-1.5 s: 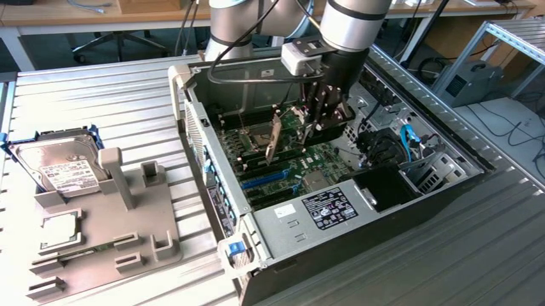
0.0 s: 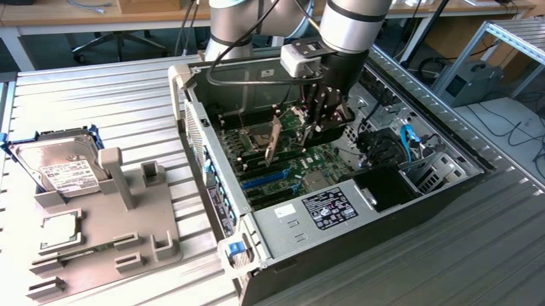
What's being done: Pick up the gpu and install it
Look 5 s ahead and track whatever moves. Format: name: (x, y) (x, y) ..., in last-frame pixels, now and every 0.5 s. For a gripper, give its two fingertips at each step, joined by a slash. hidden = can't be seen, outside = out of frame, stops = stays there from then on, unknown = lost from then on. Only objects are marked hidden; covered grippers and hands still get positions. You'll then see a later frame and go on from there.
black graphics card with metal bracket: (308, 135) (307, 136) (305, 136) (304, 137) (302, 137) (301, 137) stops

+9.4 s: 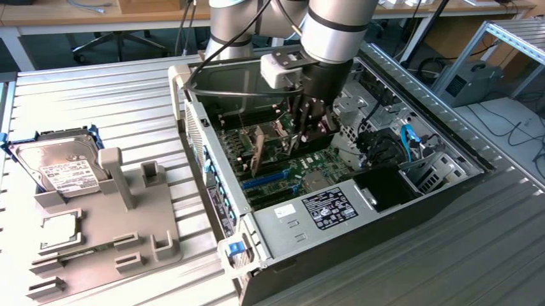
black graphics card with metal bracket: (294, 144) (293, 144) (292, 145) (291, 145) (290, 146) (290, 146) (286, 148) (279, 154) (269, 163) (267, 165) (265, 167)
gripper: (338, 139)/(342, 145) (337, 139)/(341, 145) (336, 139)/(340, 146) (335, 140)/(339, 146) (334, 140)/(338, 146) (334, 140)/(338, 146) (333, 141)/(337, 147) (325, 144)/(328, 151) (311, 155)/(314, 161) (309, 158)/(312, 164) (308, 159)/(311, 166)

